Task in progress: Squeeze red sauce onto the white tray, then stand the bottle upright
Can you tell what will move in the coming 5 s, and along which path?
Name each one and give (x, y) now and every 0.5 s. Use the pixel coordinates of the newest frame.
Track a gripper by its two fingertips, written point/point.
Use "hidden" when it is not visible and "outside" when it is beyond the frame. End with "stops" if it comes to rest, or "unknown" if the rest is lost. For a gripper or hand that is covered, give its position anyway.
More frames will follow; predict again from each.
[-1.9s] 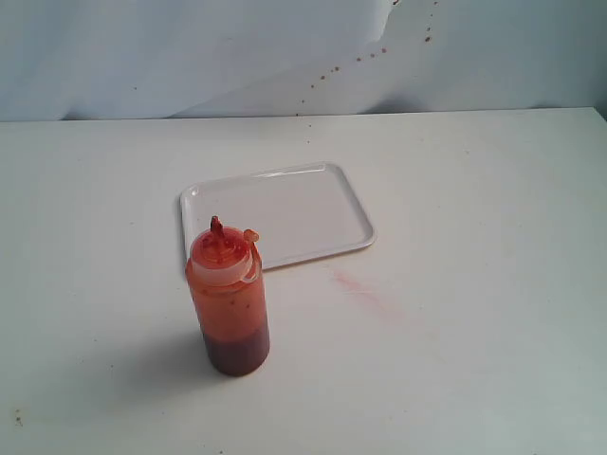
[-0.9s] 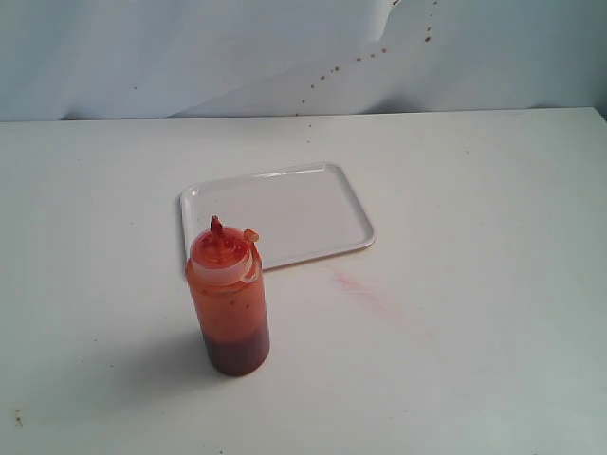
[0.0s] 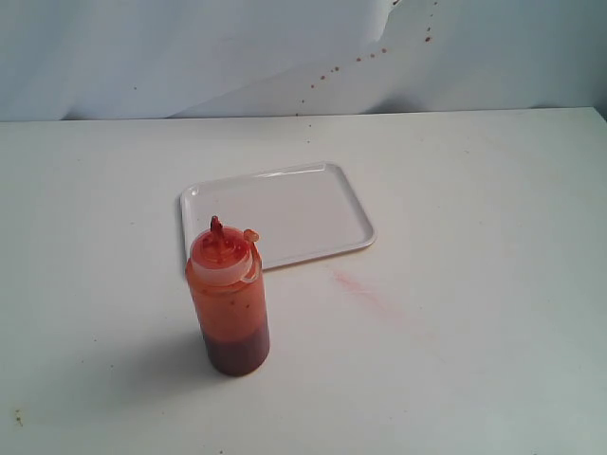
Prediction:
robot's left gripper: outside outside outside outside (39, 191)/(39, 191) (154, 311)/(154, 311) (159, 359)/(159, 359) (176, 377)/(176, 377) (180, 378)/(180, 379) (180, 378)/(180, 379) (170, 332)/(201, 400)

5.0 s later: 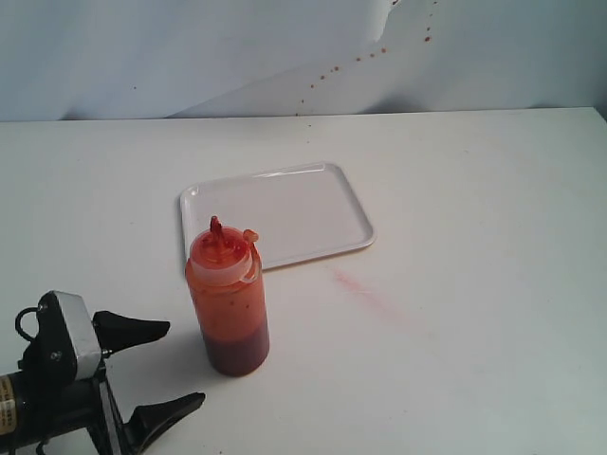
red sauce squeeze bottle: (229, 300) (229, 300) (229, 300) (229, 300) (229, 300) (229, 300) (229, 300) (229, 300) (228, 296) (228, 289) (229, 287)
robot's left gripper: (170, 332)/(201, 400) (171, 325)/(206, 393) (170, 322)/(208, 396) (179, 331)/(214, 421) (196, 353)/outside (196, 348)/outside (175, 302)/(216, 382) (205, 302)/(230, 383) (227, 282)/(244, 359) (235, 278)/(252, 348) (238, 282)/(254, 349)

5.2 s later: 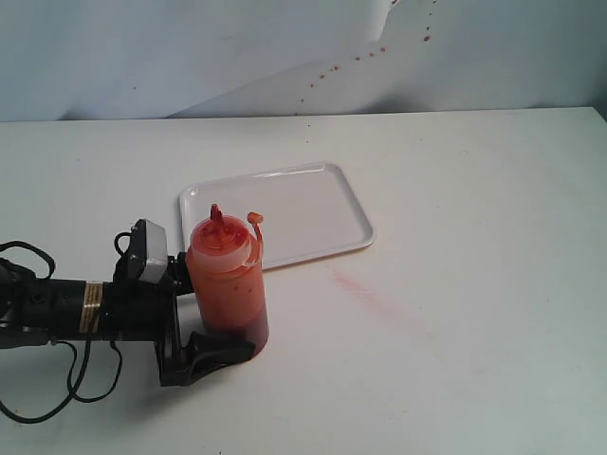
red sauce squeeze bottle: (229, 287) (229, 287) (229, 287) (229, 287) (229, 287) (229, 287) (229, 287) (229, 287) (233, 284) (236, 278) (235, 270)
robot's left gripper: (238, 283)/(254, 349) (238, 285)/(255, 349) (238, 285)/(256, 349) (238, 280)/(258, 342) (238, 280)/(258, 342) (240, 282)/(258, 347) (240, 282)/(257, 348) (242, 278)/(259, 346) (258, 287)/(271, 335) (257, 287)/(270, 335) (255, 276)/(268, 325)

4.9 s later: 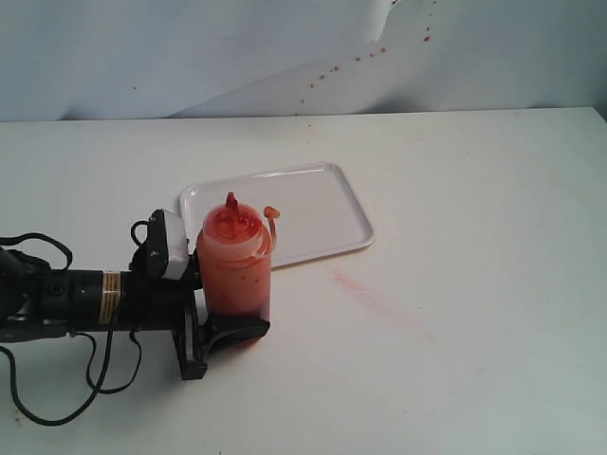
red sauce squeeze bottle: (235, 273) (206, 215) (159, 129) (194, 133) (211, 167) (223, 158) (182, 77) (217, 100) stops
robot's left gripper: (256, 277)/(269, 325) (223, 175)/(253, 216) (144, 146)/(187, 176) (164, 137)/(195, 176) (178, 162)/(196, 205) (189, 146)/(198, 192) (157, 19)/(165, 68) (221, 41)/(204, 70) stops
robot's right gripper: outside outside outside outside (566, 185)/(566, 185) (450, 100)/(450, 100) (382, 40)/(382, 40) (297, 86)/(311, 77) (216, 137)/(273, 101) (211, 133)/(268, 101) (219, 143)/(257, 120)

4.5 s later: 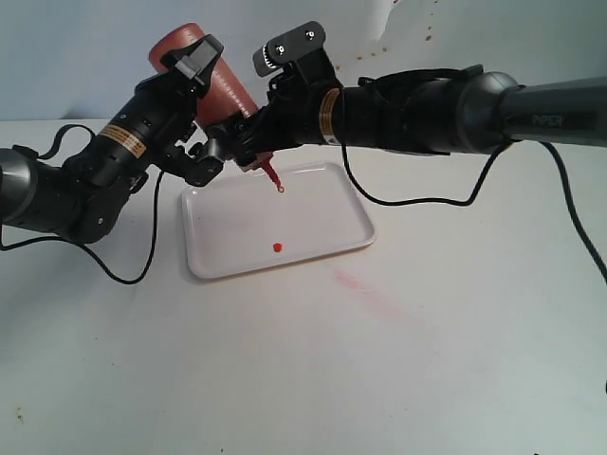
red sauce squeeze bottle: (214, 97) (215, 96) (216, 96) (217, 96) (219, 97) (219, 95) (220, 96) (222, 97) (225, 97) (217, 100) (204, 104)
robot's right gripper: (211, 133)/(268, 101) (219, 143)/(257, 120) (220, 144)/(257, 120) (220, 144)/(257, 120) (219, 155)/(269, 110) (223, 147)/(260, 113) (225, 148)/(258, 117) (221, 151)/(265, 112) (224, 134)/(257, 106) (224, 137)/(258, 108) (211, 139)/(262, 96)

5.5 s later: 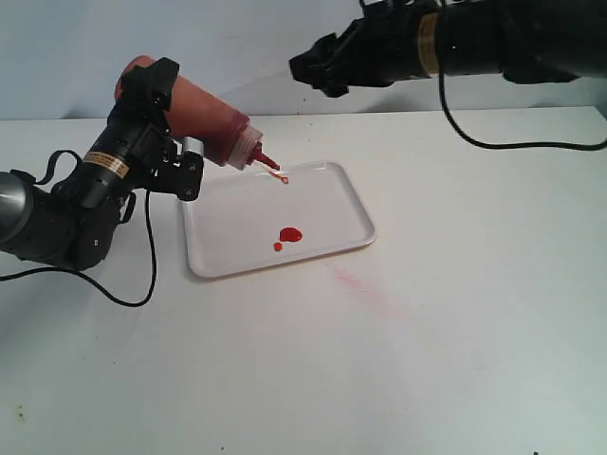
red sauce squeeze bottle: (190, 113) (178, 157) (180, 157) (189, 160) (197, 162) (164, 130) (134, 95) (170, 161) (220, 188) (239, 211) (244, 214)
robot's left gripper: (172, 64)/(170, 105) (148, 112)/(154, 155) (148, 112)/(157, 155) (154, 116)/(162, 159) (167, 120)/(182, 165) (136, 121)/(176, 159) (115, 108)/(172, 130) (181, 183)/(225, 201) (236, 201)/(269, 237) (252, 222)/(281, 257) (257, 224)/(285, 261)
robot's right gripper: (291, 69)/(332, 52) (407, 89)/(407, 89) (476, 194)/(476, 194) (464, 216)/(464, 216) (460, 230)/(460, 230) (449, 246)/(449, 246) (398, 223)/(398, 223) (402, 179)/(402, 179) (379, 175)/(379, 175) (365, 174)/(365, 174) (329, 207)/(348, 178)

